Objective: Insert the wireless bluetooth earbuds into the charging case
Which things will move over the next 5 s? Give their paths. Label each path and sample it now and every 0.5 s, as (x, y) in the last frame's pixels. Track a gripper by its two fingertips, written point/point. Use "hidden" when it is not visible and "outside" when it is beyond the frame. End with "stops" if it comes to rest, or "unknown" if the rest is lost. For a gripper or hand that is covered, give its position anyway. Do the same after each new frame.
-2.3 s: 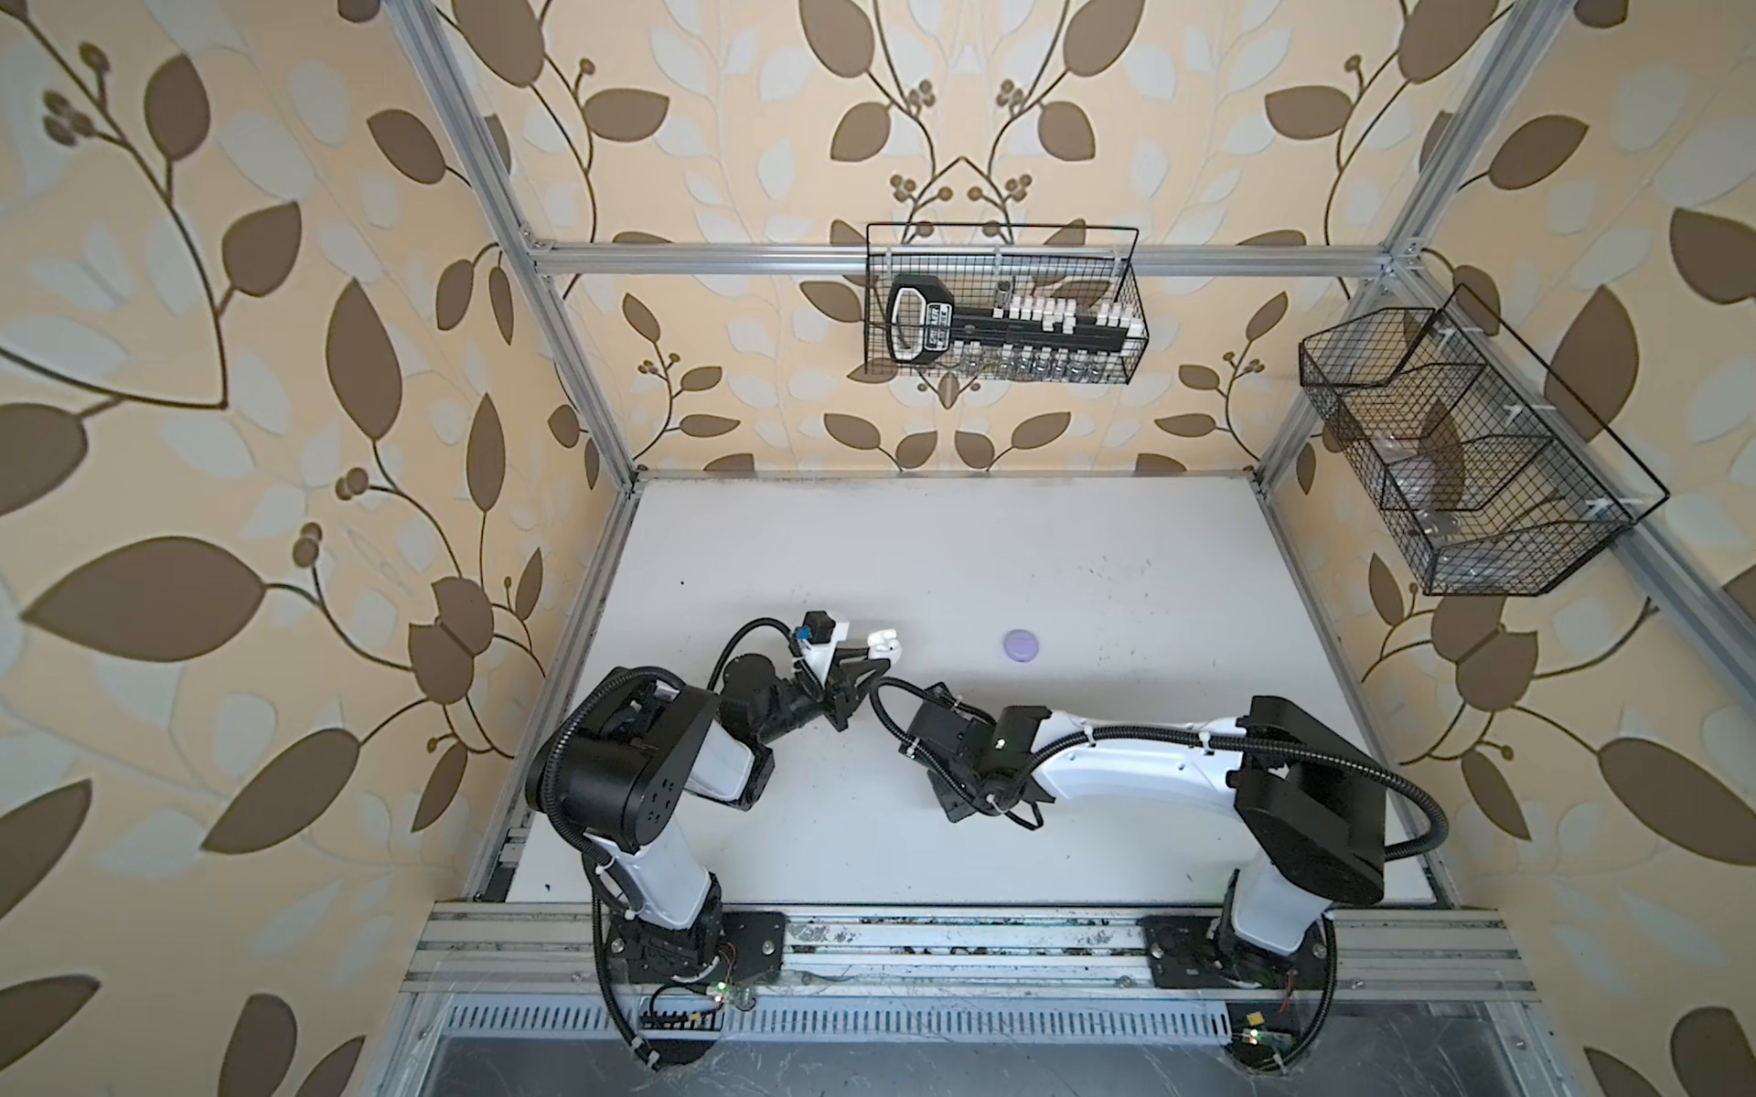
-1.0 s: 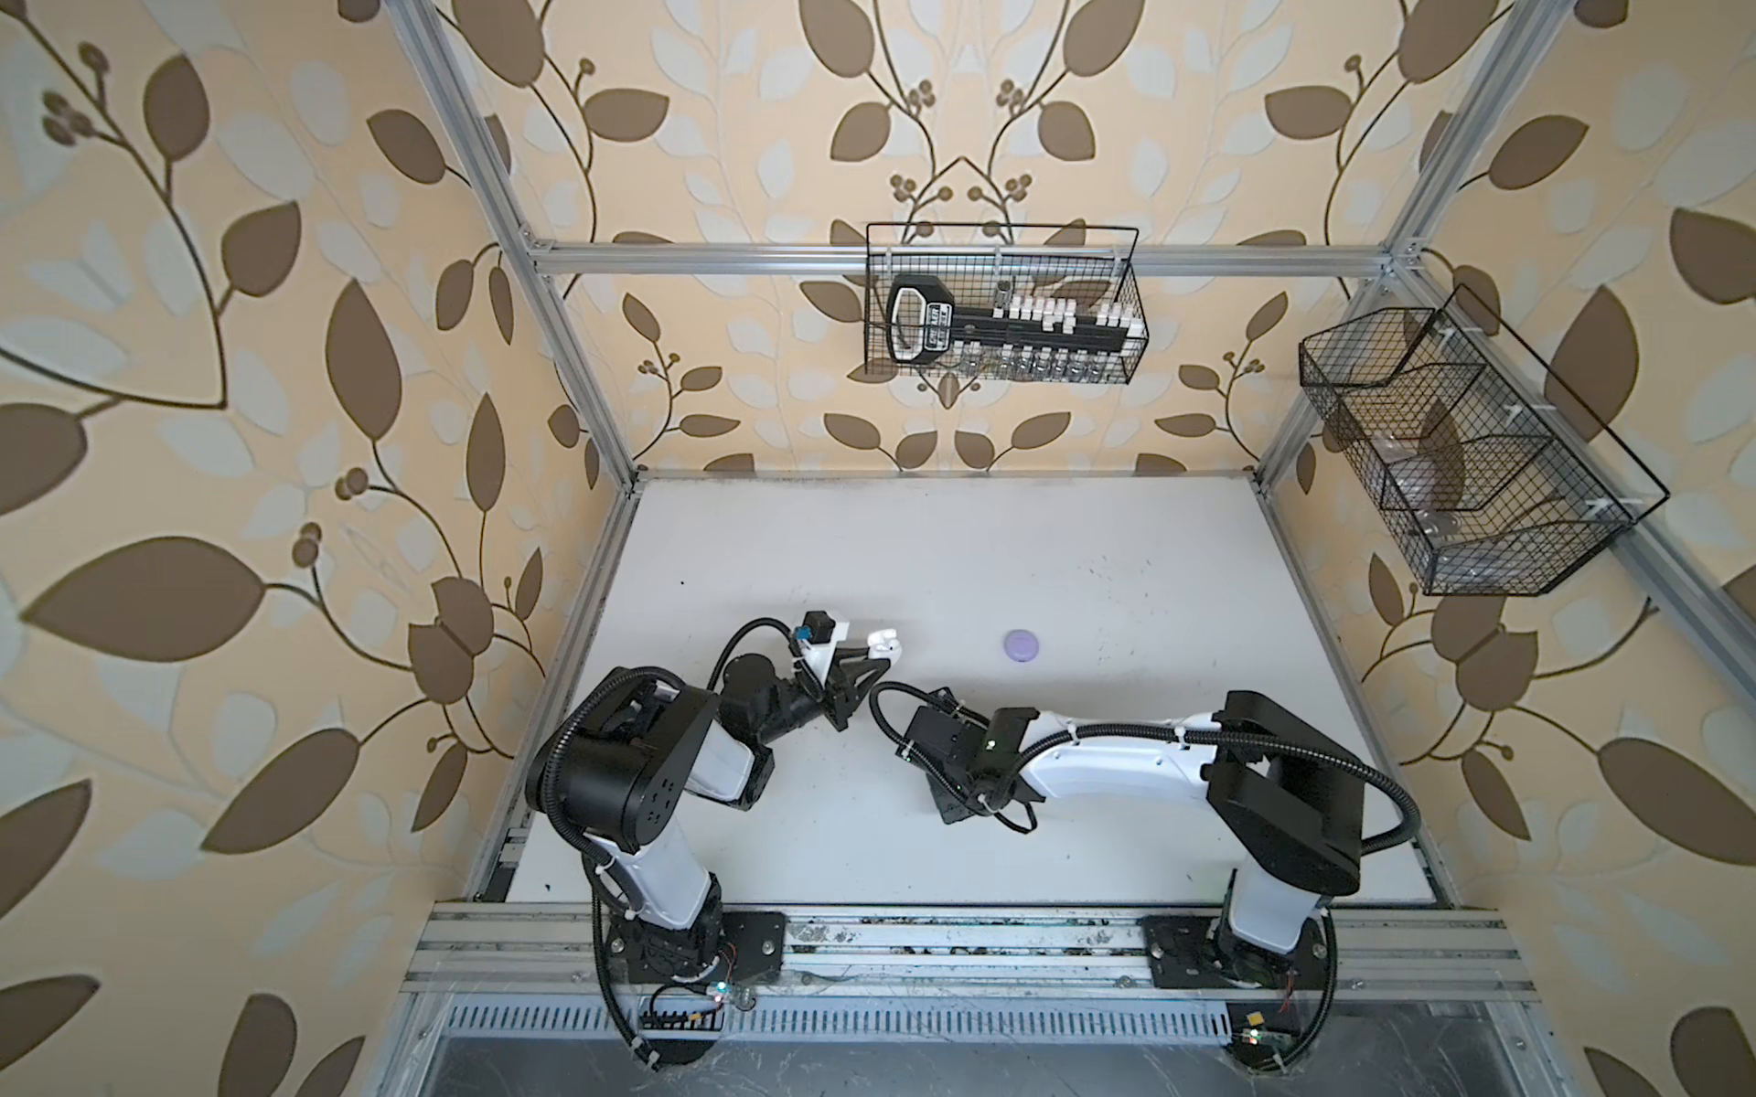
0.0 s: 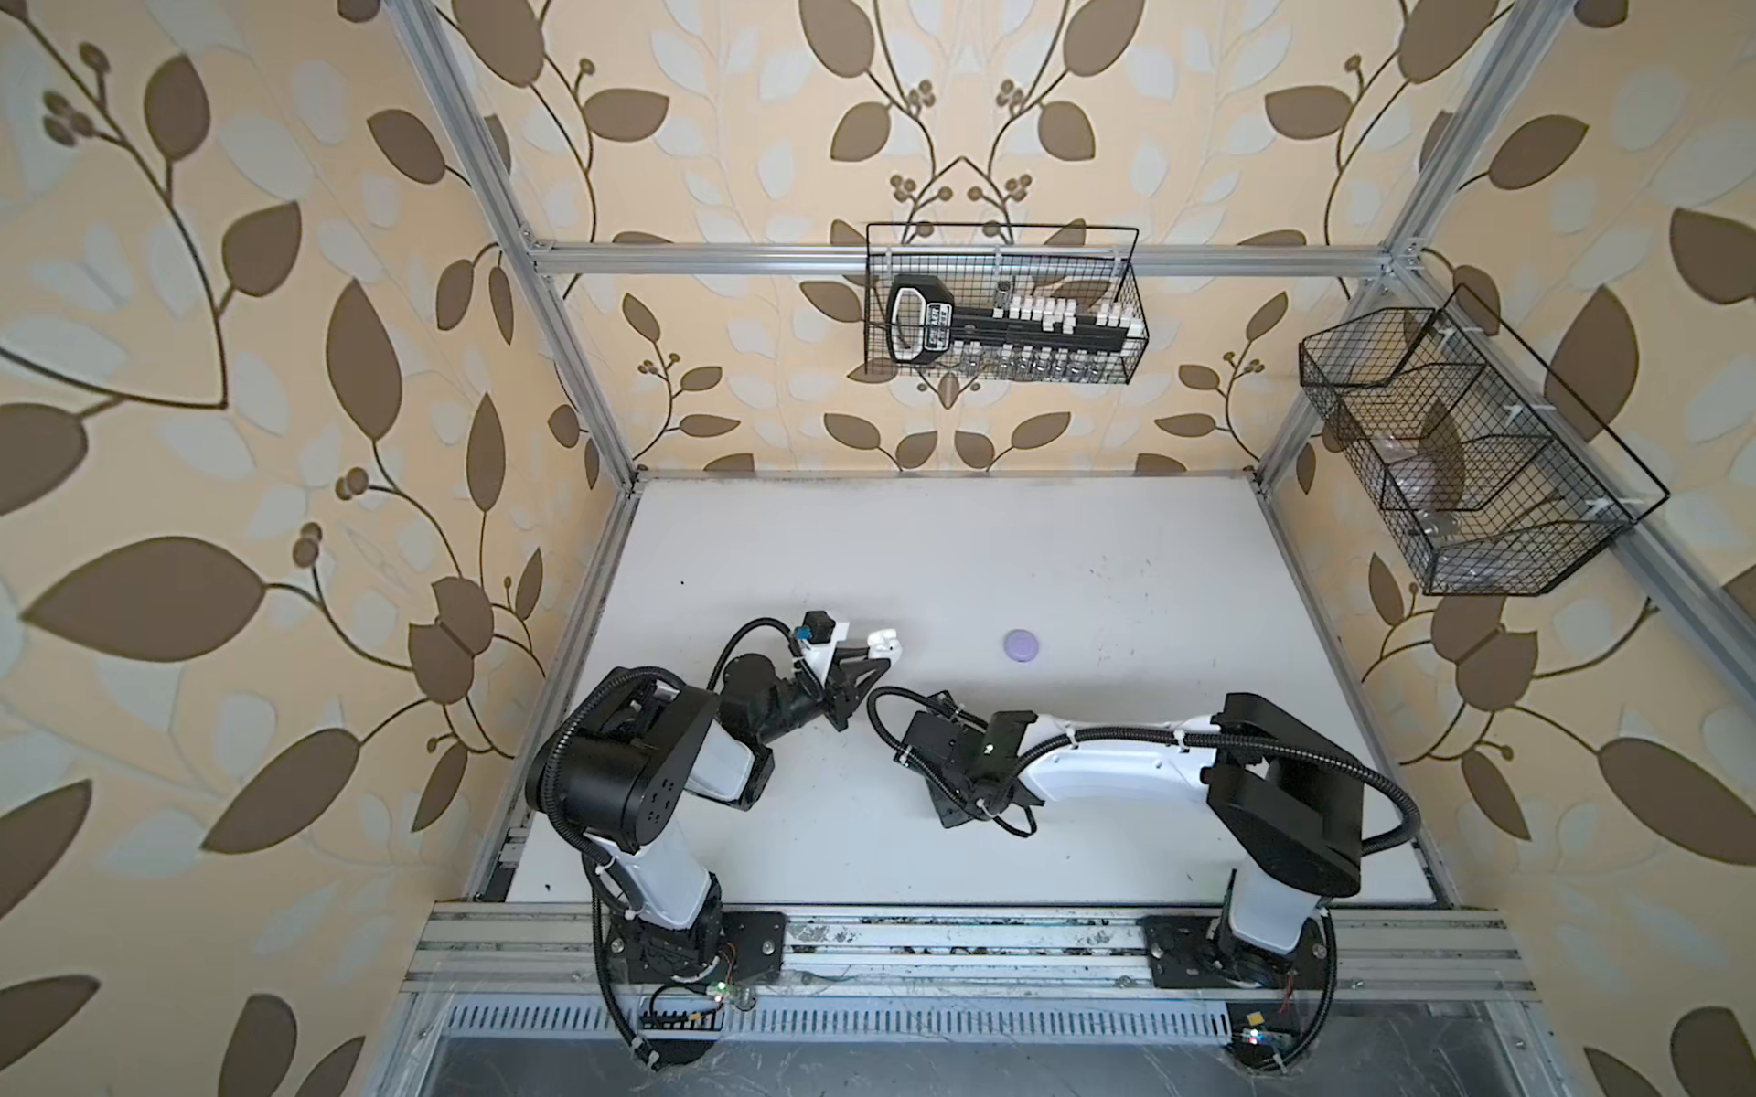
right gripper: (933, 787)/(938, 779) (930, 786)/(936, 779) (928, 784)/(933, 779) (927, 752)/(932, 746) (927, 718)/(931, 710) (923, 673)/(925, 665) (899, 651)/(902, 643) (882, 658)/(885, 649) stops

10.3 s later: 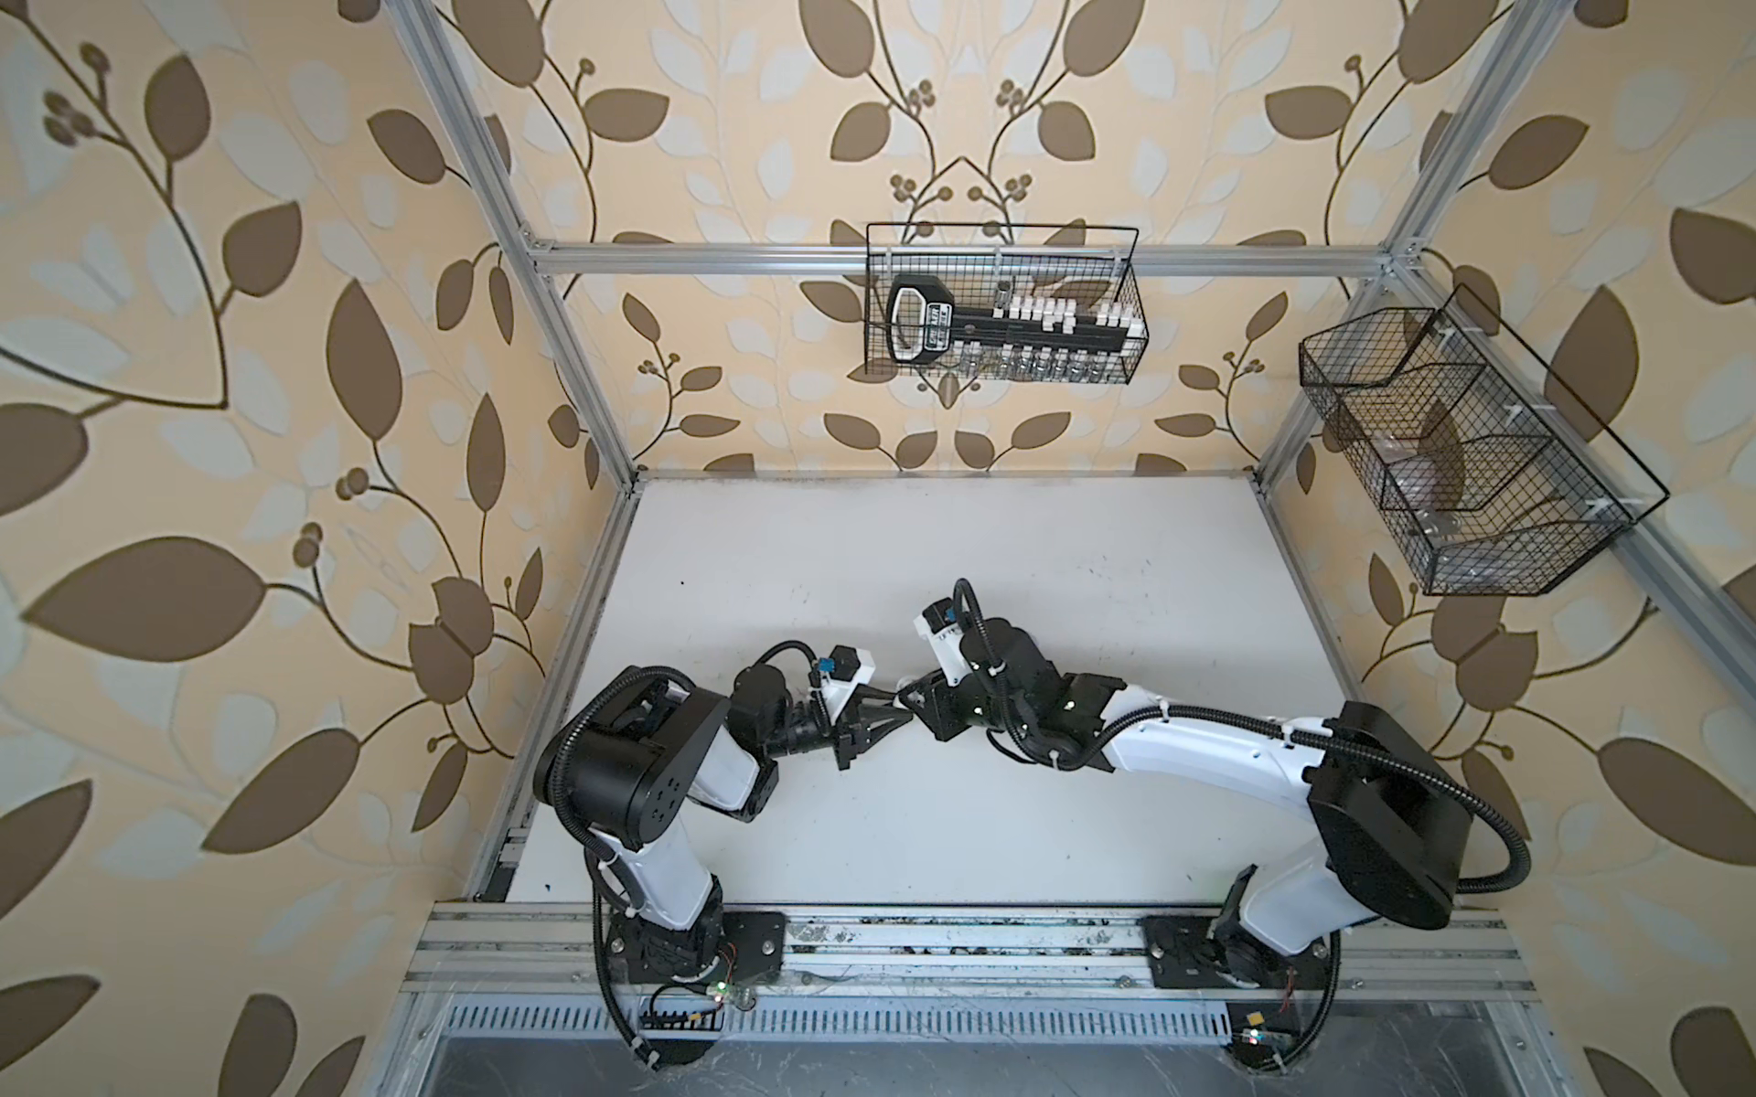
white charging case: (911, 694) (911, 694) (911, 694) (911, 694) (911, 694) (927, 713) (936, 732) stops
white earbud: (903, 688) (903, 688) (903, 688) (904, 688) (905, 688) (922, 708) (930, 727) stops
left gripper: (900, 691)/(914, 710) (900, 691)/(914, 710) (900, 691)/(914, 710) (900, 691)/(914, 710) (900, 691)/(914, 710) (916, 708)/(927, 730) (925, 727)/(936, 751) stops
right gripper: (900, 697)/(903, 683) (904, 690)/(907, 678) (904, 692)/(906, 681) (906, 686)/(909, 676) (933, 655)/(936, 647) (922, 653)/(925, 644) (916, 675)/(919, 666) (922, 697)/(925, 688) (923, 705)/(926, 696) (924, 713)/(927, 704) (925, 720)/(927, 712)

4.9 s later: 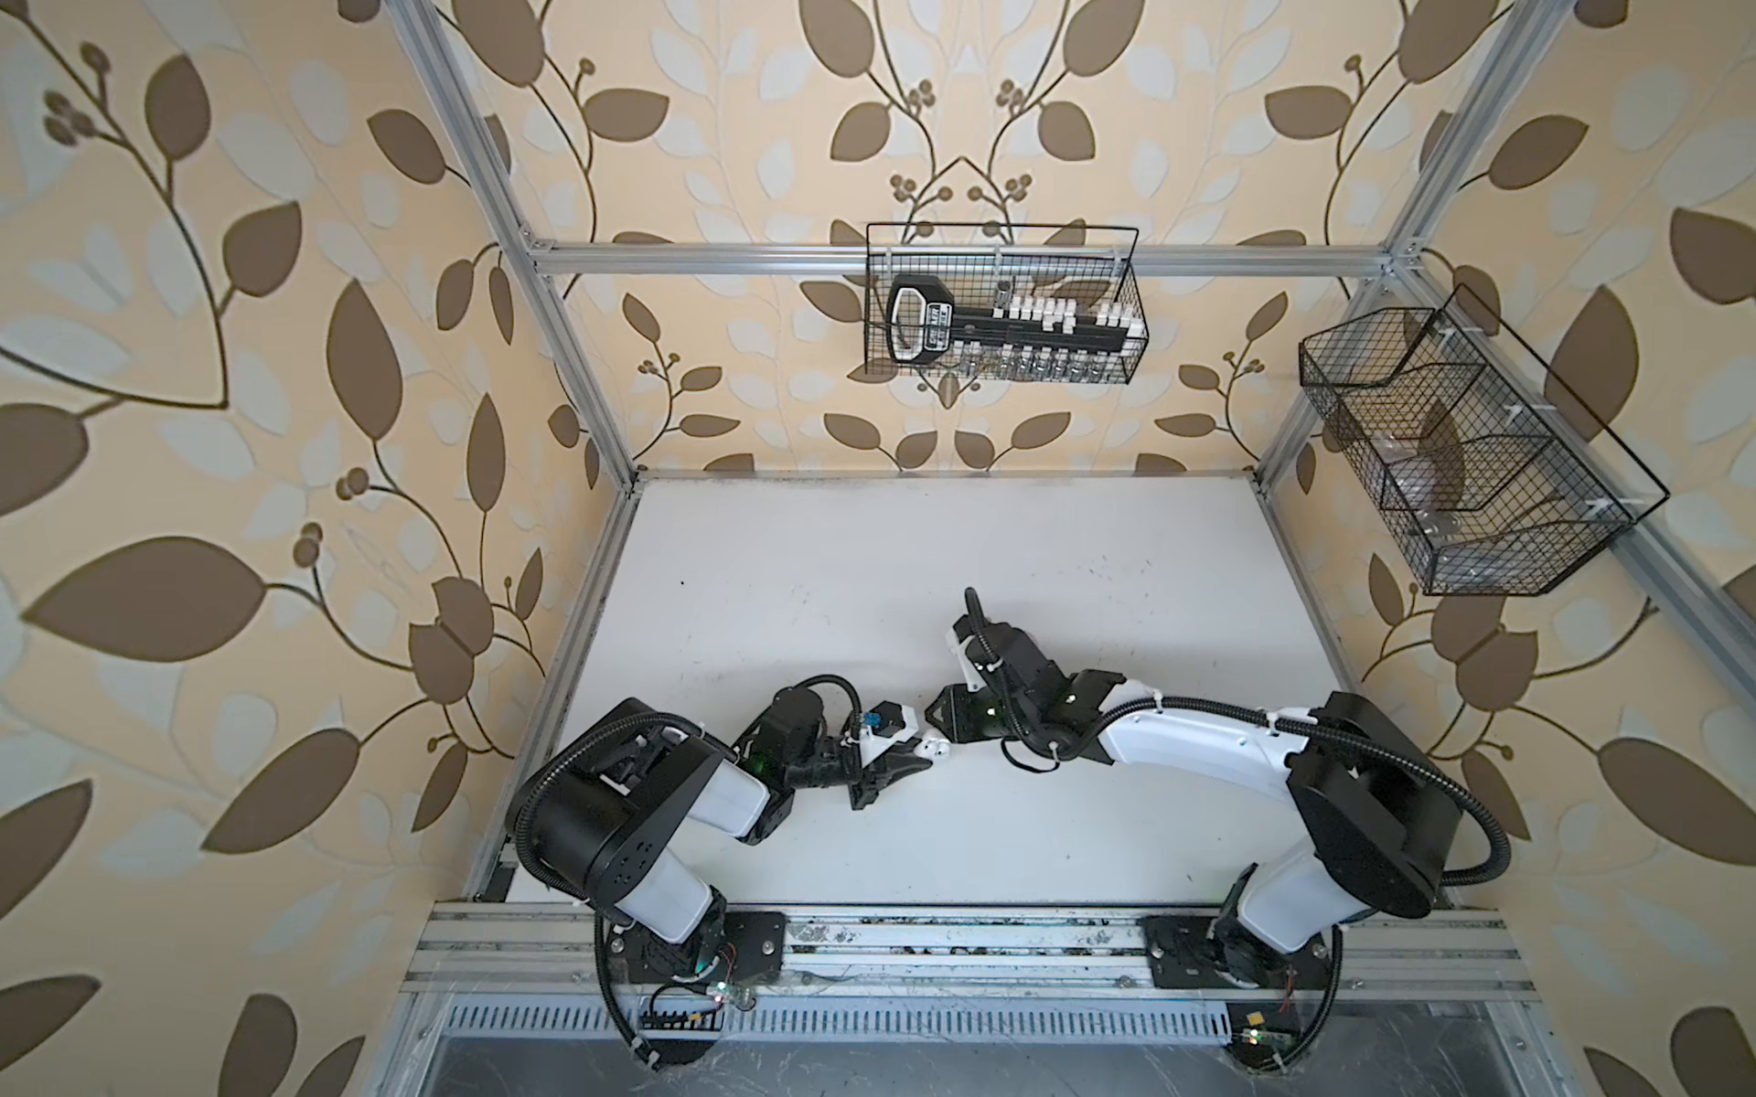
white charging case: (933, 743) (930, 743) (930, 727) (944, 690) (958, 654) (950, 634) (935, 634) stops
left gripper: (925, 738)/(933, 762) (925, 730)/(933, 754) (922, 716)/(933, 740) (936, 682)/(947, 703) (949, 647)/(960, 665) (943, 625)/(954, 642) (929, 623)/(942, 641) (923, 624)/(937, 644) (914, 621)/(927, 642) (900, 619)/(912, 638) (886, 617)/(897, 634)
right gripper: (925, 719)/(927, 710) (925, 727)/(927, 719) (985, 699)/(991, 691) (1028, 713)/(1033, 703) (1072, 727)/(1075, 714) stops

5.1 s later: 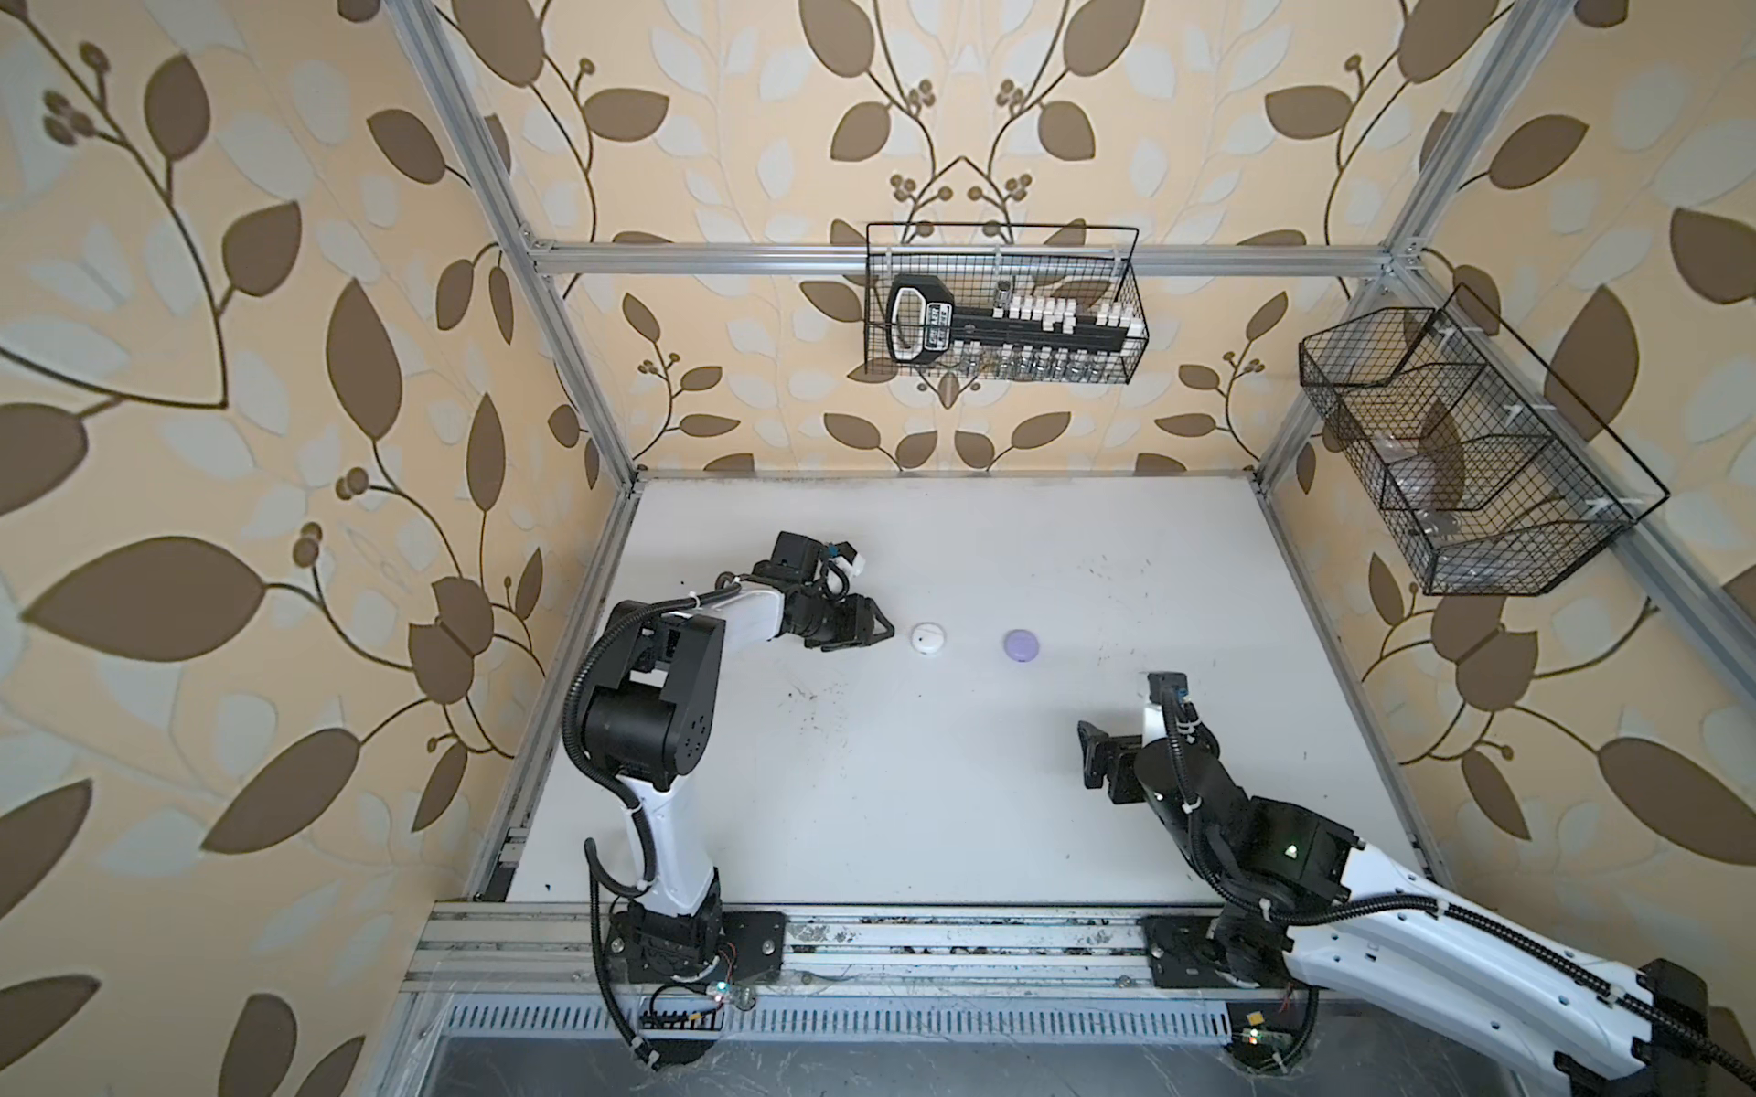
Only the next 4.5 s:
left gripper: (883, 617)/(895, 634) (820, 588)/(834, 601) (745, 585)/(759, 596) (724, 617)/(741, 625) (729, 619)/(748, 623) (767, 637)/(782, 636) stops
right gripper: (1078, 735)/(1084, 721) (1094, 719)/(1100, 705) (1120, 694)/(1125, 677) (1177, 664)/(1191, 644) (1186, 648)/(1200, 626) (1173, 640)/(1182, 625) (1151, 646)/(1159, 632) (1143, 638)/(1148, 624) (1136, 650)/(1139, 636) (1136, 650)/(1139, 636)

